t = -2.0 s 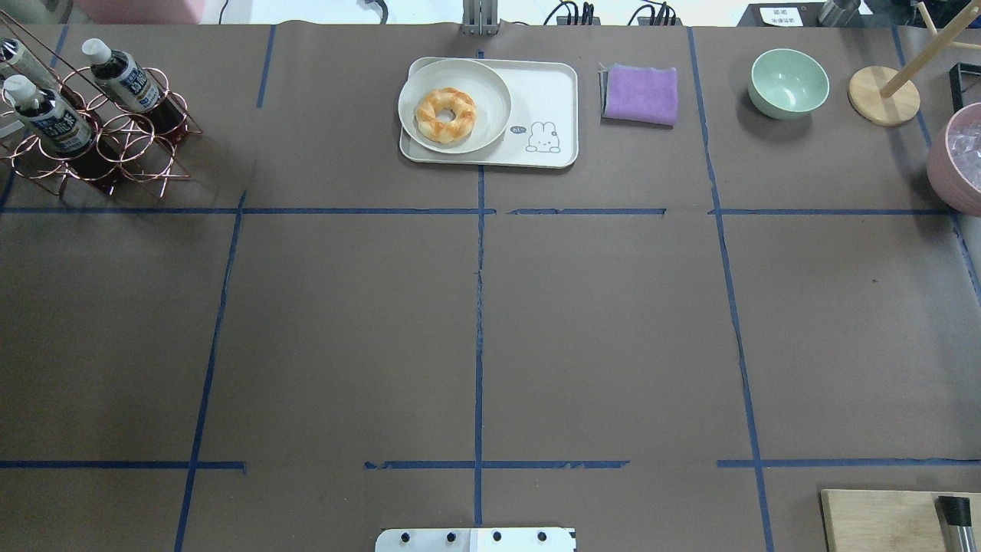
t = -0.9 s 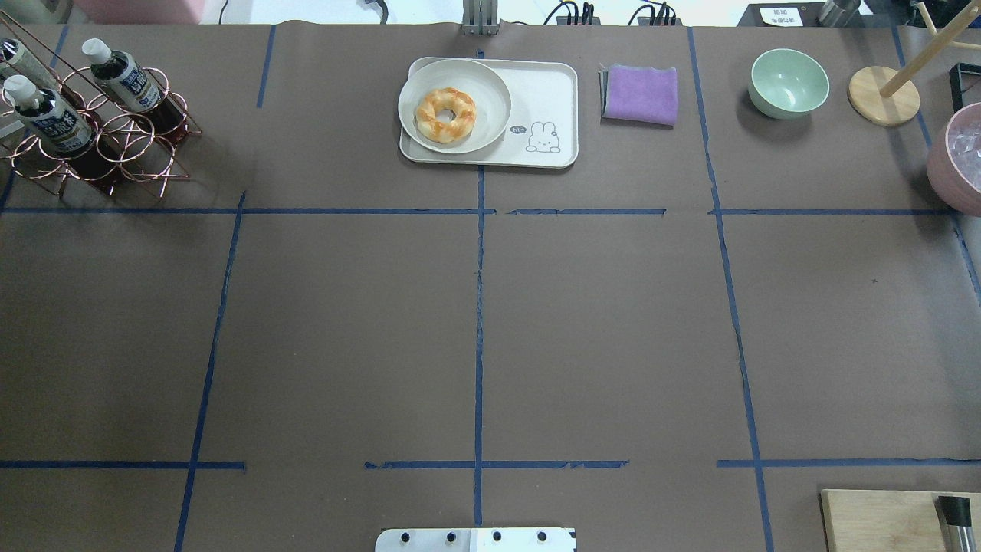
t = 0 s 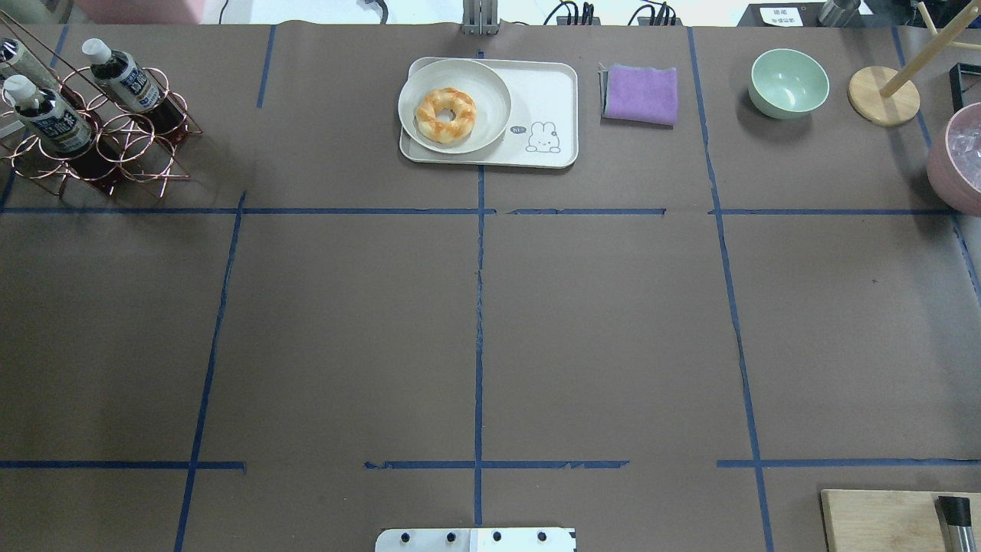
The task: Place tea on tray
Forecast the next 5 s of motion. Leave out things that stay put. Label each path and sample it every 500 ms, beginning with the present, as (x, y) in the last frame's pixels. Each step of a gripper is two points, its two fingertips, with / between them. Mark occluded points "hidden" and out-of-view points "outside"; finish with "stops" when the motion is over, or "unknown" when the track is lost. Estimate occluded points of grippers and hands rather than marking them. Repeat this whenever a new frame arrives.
dark tea bottle with white cap: (67, 135) (67, 135) (67, 135) (67, 135) (67, 135) (67, 135) (68, 135) (69, 134) (47, 117) (31, 104) (24, 98)
robot's left gripper: outside outside outside outside outside/(27, 100) outside/(37, 97) outside/(44, 93) (9, 89)/(38, 91) outside/(16, 77) outside outside

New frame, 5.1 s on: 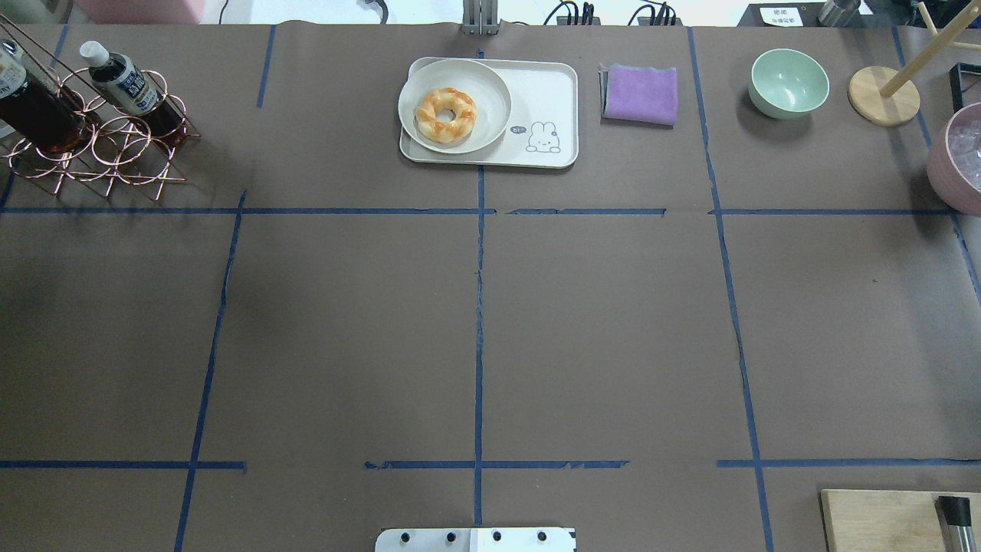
dark tea bottle with white cap: (23, 97) (47, 105) (186, 159) (343, 221) (458, 264) (474, 266) stops
robot's left gripper: outside (0, 49)/(30, 48) (231, 137)/(260, 135) (377, 201)/(404, 199) (436, 214)/(461, 212) (445, 219)/(470, 218) (450, 224)/(474, 223) (442, 229)/(484, 225) (430, 230)/(500, 222) (342, 208)/(416, 208) (185, 177)/(263, 189)

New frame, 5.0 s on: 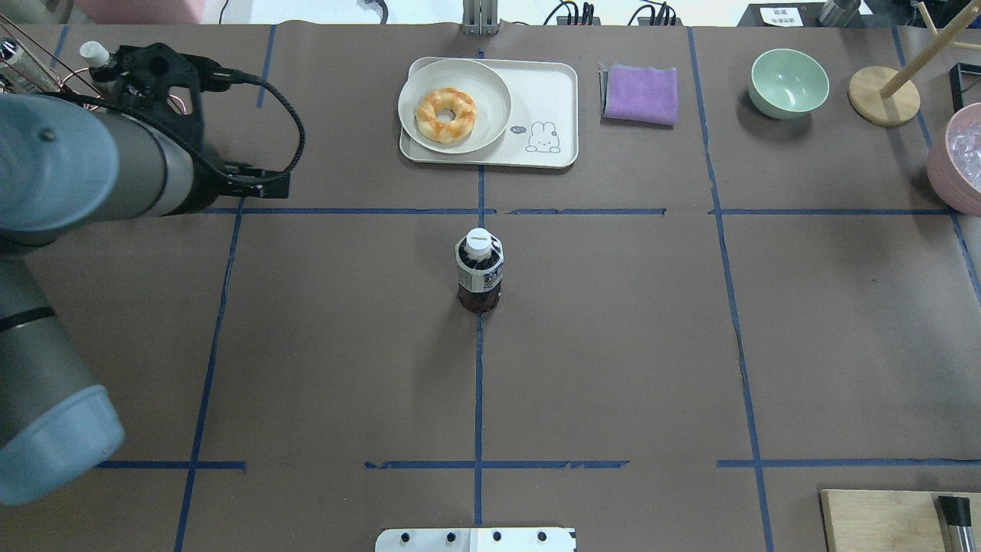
dark tea bottle with white cap: (478, 271) (478, 271) (478, 271) (478, 271) (478, 271) (478, 271) (478, 271) (478, 271) (479, 270) (483, 261) (505, 204)
robot's left gripper: (194, 177)/(272, 188) (29, 194)/(112, 213) outside/(13, 225) outside outside stops
robot's right gripper: outside (828, 109)/(889, 113) (654, 141)/(724, 156) (529, 205)/(607, 213) (469, 225)/(544, 229) (443, 228)/(512, 231) (450, 235)/(506, 237) (454, 243)/(504, 245) (462, 245)/(497, 246) (468, 235)/(493, 236) (499, 160)/(525, 162)

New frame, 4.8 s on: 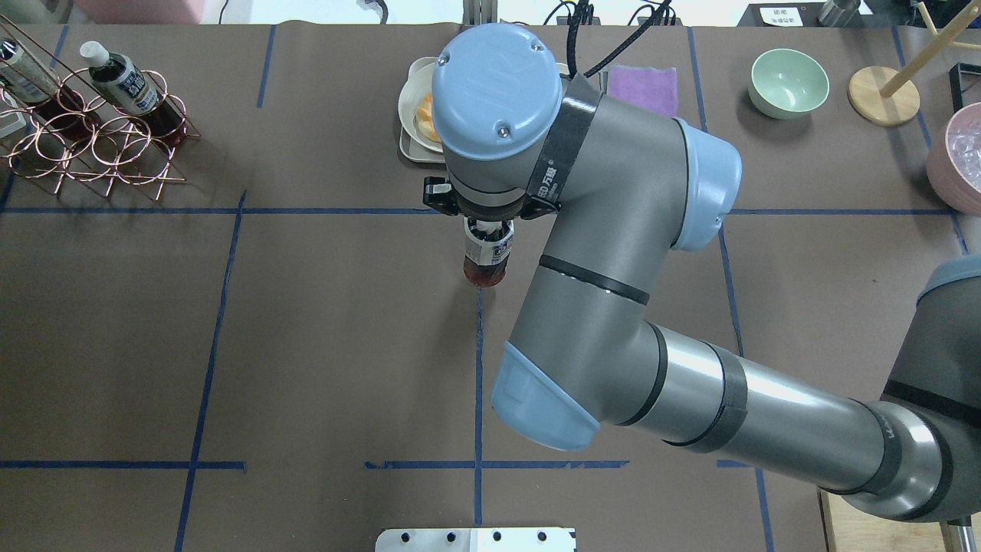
dark tea bottle with white cap: (487, 242) (540, 132) (555, 87) (558, 69) (556, 74) stops
robot's right gripper: (484, 194)/(509, 196) (533, 93)/(559, 95) (556, 37)/(579, 38) (559, 34)/(581, 35) (554, 38)/(575, 39) (550, 43)/(571, 43) (543, 44)/(585, 45) (534, 27)/(596, 29) (632, 52)/(702, 52) (822, 111)/(893, 99) outside

